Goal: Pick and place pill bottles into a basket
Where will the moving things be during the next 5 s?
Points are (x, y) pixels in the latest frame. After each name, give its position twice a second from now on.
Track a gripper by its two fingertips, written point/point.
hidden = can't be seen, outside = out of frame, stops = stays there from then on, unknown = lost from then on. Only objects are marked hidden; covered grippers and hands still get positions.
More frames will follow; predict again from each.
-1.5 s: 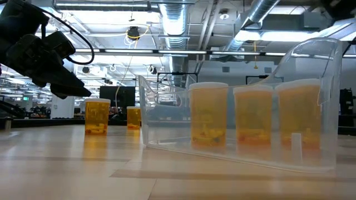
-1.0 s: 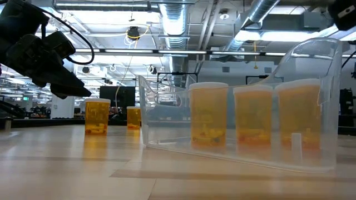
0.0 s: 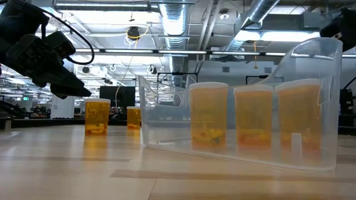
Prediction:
robot's left gripper: (90, 96)/(84, 88) (90, 96)/(84, 88) (90, 96)/(84, 88) (90, 96)/(84, 88) (90, 96)/(84, 88) (90, 96)/(84, 88) (90, 96)/(84, 88) (90, 95)/(84, 88) (89, 94)/(83, 84) (70, 67)/(47, 54) (20, 63)/outside
robot's right gripper: outside/(347, 13) (337, 5)/(310, 23) (309, 3)/(291, 17) (289, 35)/(278, 45) (286, 58)/(276, 66) (280, 61)/(273, 69) stops

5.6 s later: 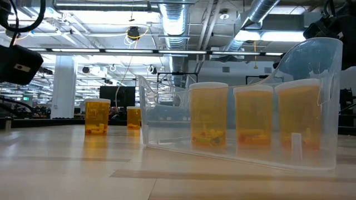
amber pill bottle with white cap: hidden hidden hidden hidden (53, 77) (149, 43) (183, 46) (192, 57) (200, 69) (209, 70) (207, 71)
robot's left gripper: outside outside outside (11, 114)/outside (80, 82)/(55, 69) (159, 46)/(154, 33) (199, 51)/(198, 39) (200, 65)/(200, 57) (207, 73)/(208, 64) (211, 70)/(213, 60) (210, 71)/(213, 61)

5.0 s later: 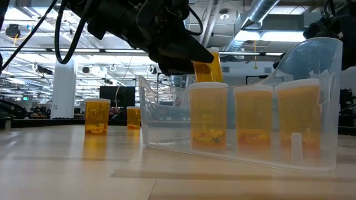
amber pill bottle with white cap: (207, 71) (205, 71) (196, 104) (191, 121) stops
robot's left gripper: (210, 71)/(213, 61) (209, 73)/(212, 61) (201, 85)/(204, 75) (205, 81)/(210, 68) (200, 76)/(204, 64) (163, 75)/(161, 66) (140, 72)/(133, 69) (112, 82)/(105, 80) (103, 94)/(98, 92) (99, 104)/(95, 104) (105, 118)/(101, 120)

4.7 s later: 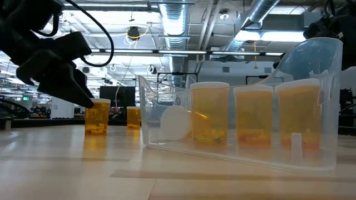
amber pill bottle with white cap: (97, 116) (97, 116) (101, 112) (122, 80) (159, 15) (217, 2) (241, 12) (239, 30) (241, 74) (274, 119) (281, 128)
robot's left gripper: (100, 107)/(95, 107) (108, 123)/(104, 126) (108, 123)/(106, 125) (136, 94)/(137, 92) (174, 12)/outside outside (265, 35)/(273, 9) (254, 60)/(258, 47) (260, 50)/(264, 26) (264, 44)/(273, 16) (239, 45)/(244, 26)

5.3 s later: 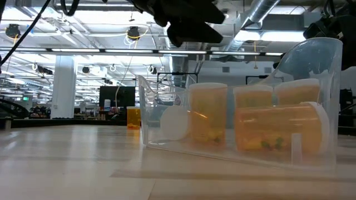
amber pill bottle with white cap: (134, 117) (134, 117) (134, 117) (134, 117) (134, 117) (134, 117) (134, 117) (136, 117) (138, 117) (142, 115) (152, 77)
robot's left gripper: (222, 40)/(225, 23) (178, 39)/(180, 28) (144, 60)/(147, 55) (121, 73)/(128, 70) (113, 92)/(124, 94) (120, 108)/(133, 110) (121, 111)/(134, 111) (132, 118)/(143, 118) (140, 116)/(152, 116) (146, 115)/(153, 115) (158, 79)/(165, 75)

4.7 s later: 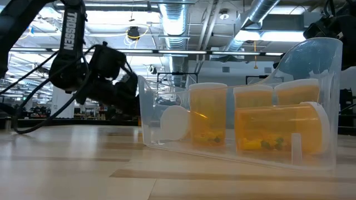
amber pill bottle with white cap: (145, 113) (156, 54) (159, 8) (149, 0) hidden (200, 0) (201, 3) (204, 4) (223, 11) (235, 16) (246, 23)
robot's left gripper: (149, 112)/(156, 111) (163, 55)/(168, 48) (171, 11)/outside outside outside outside outside (226, 1)/outside (248, 11)/outside (256, 20)/outside (280, 29)/outside

